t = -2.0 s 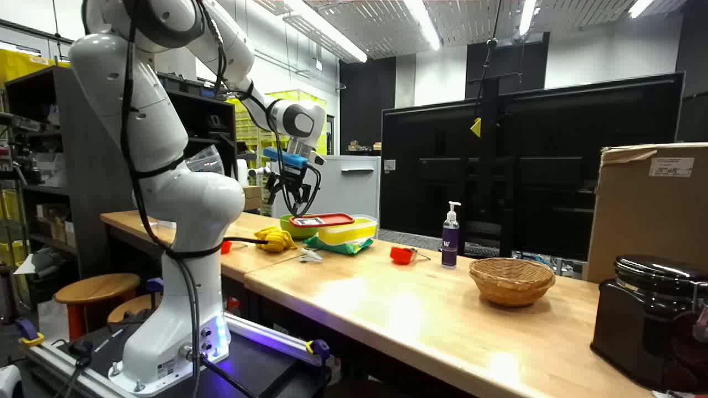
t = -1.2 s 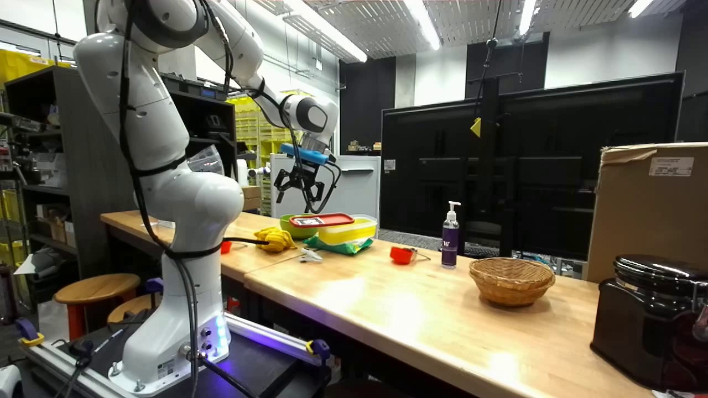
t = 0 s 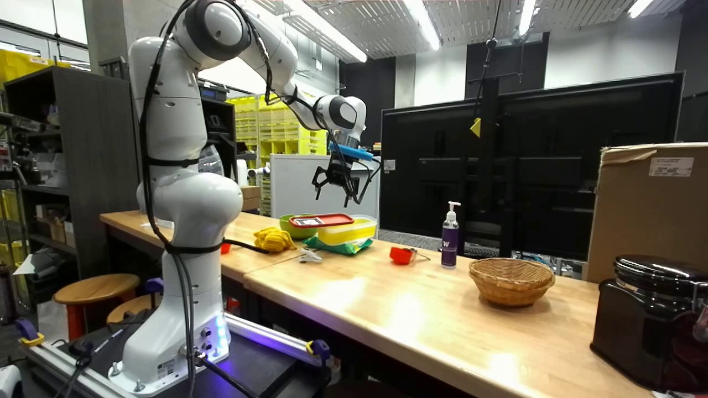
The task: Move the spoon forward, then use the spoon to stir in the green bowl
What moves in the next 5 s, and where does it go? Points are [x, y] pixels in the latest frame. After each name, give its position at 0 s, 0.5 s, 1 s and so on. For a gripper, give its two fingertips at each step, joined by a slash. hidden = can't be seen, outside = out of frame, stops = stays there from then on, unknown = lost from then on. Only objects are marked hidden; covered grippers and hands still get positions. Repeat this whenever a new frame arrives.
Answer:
gripper: [344, 208]/[318, 201] [372, 207]/[347, 202] [393, 214]/[372, 208] [409, 226]/[387, 220] [414, 233]/[391, 227] [416, 232]/[393, 226] [418, 236]/[395, 230] [421, 250]/[398, 243] [419, 256]/[398, 249] [413, 256]/[404, 253] [412, 251]/[409, 250]

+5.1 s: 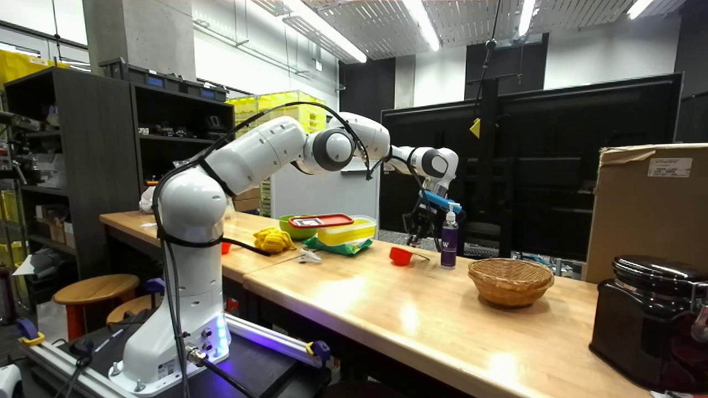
metal spoon: [412, 243] [401, 211] [378, 180] [374, 185] [362, 206] [329, 221] [280, 227] [281, 229] [303, 232] [323, 251] [322, 268]
gripper: [412, 246]/[409, 245] [405, 216]/[402, 215] [377, 186]/[374, 184] [373, 190]/[370, 188] [364, 209]/[361, 208] [329, 225]/[327, 225] [273, 233]/[273, 233] [257, 226]/[258, 227] [302, 237]/[301, 236] [323, 255]/[322, 253] [322, 271]/[320, 269]

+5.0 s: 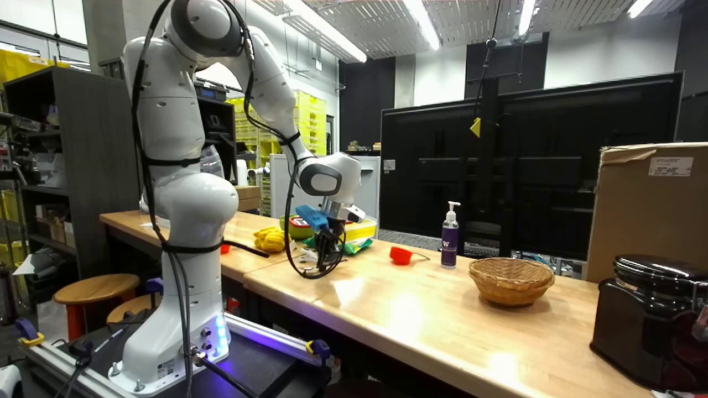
metal spoon: [322, 268] [322, 268] [322, 268] [323, 268] [323, 268] [323, 268] [323, 268] [324, 268] [322, 265] [314, 243] [304, 207]
gripper: [322, 271]/[320, 269] [322, 271]/[321, 269] [322, 271]/[321, 269] [325, 269]/[317, 262] [339, 254]/[322, 244] [346, 263]/[329, 253] [350, 270]/[335, 261] [347, 269]/[344, 266] [340, 265]/[339, 265] [329, 247]/[328, 247] [313, 204]/[312, 204]

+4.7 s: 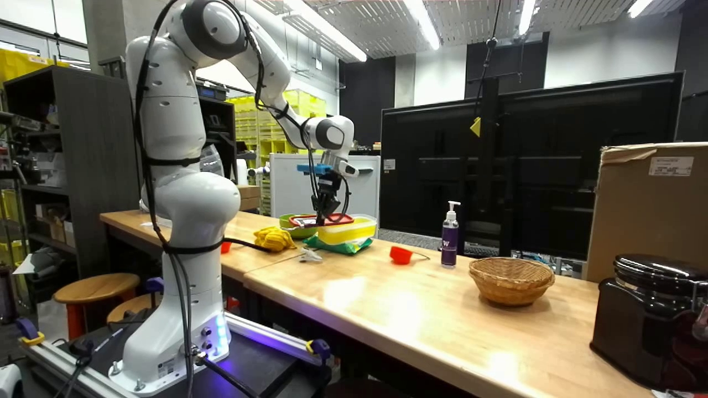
metal spoon: [309, 226] [300, 190] [308, 184] [317, 180] [328, 182] [328, 187] [323, 193] [315, 201] [308, 209] [301, 216] [298, 219]
gripper: [320, 228]/[319, 227] [312, 189]/[311, 189] [324, 172]/[323, 172] [326, 167]/[325, 167] [331, 173]/[330, 172] [337, 178]/[336, 177] [321, 184]/[320, 183] [315, 192]/[314, 191] [314, 201]/[313, 200] [308, 208]/[307, 207] [306, 213]/[305, 212]

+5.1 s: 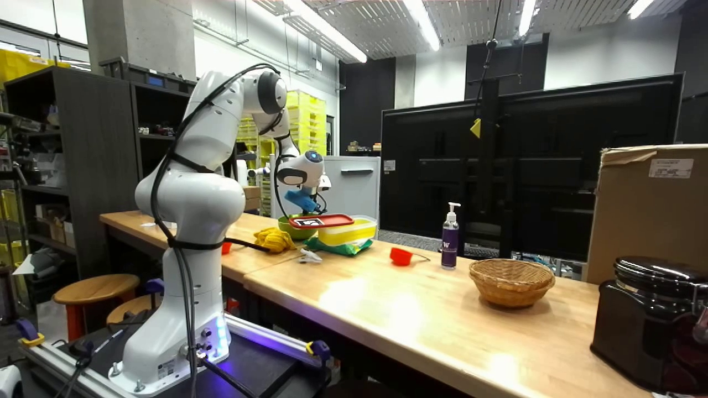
metal spoon: [298, 219] [299, 219] [309, 217] [315, 215] [312, 213] [307, 214] [299, 215] stops
green bowl: [300, 227] [300, 225] [296, 225] [289, 227] [288, 229] stops
gripper: [306, 214]/[305, 214] [308, 217]/[307, 216] [316, 217]/[315, 217] [320, 210]/[319, 210] [320, 207]/[319, 206] [314, 208]/[313, 207] [309, 210]/[308, 210] [307, 211]/[306, 211] [309, 209]/[308, 208] stops

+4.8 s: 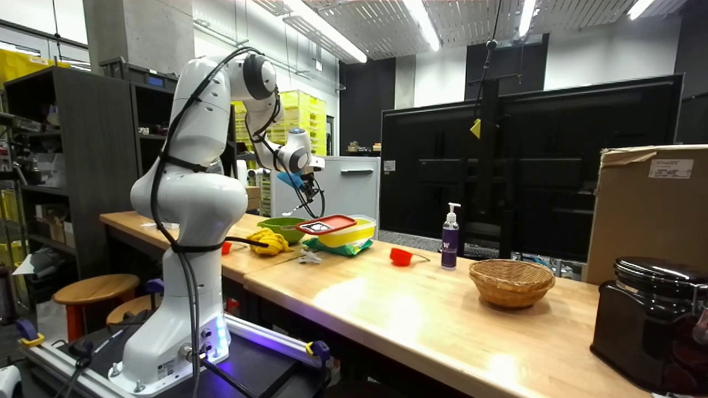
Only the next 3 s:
metal spoon: [295, 210] [297, 214] [299, 218] [301, 221] [298, 223] stops
red lid with marker tag: [326, 224] [327, 227] [327, 229] [327, 232] [319, 240] [311, 248] [304, 255]
yellow plastic container: [345, 231] [345, 231] [345, 230] [345, 230] [340, 232] [336, 235] [332, 237]
gripper: [310, 202]/[310, 201] [315, 207]/[314, 207] [314, 207]/[313, 206] [312, 208]/[308, 206] [301, 209]/[289, 203] [322, 201]/[306, 195] [333, 186]/[316, 182]

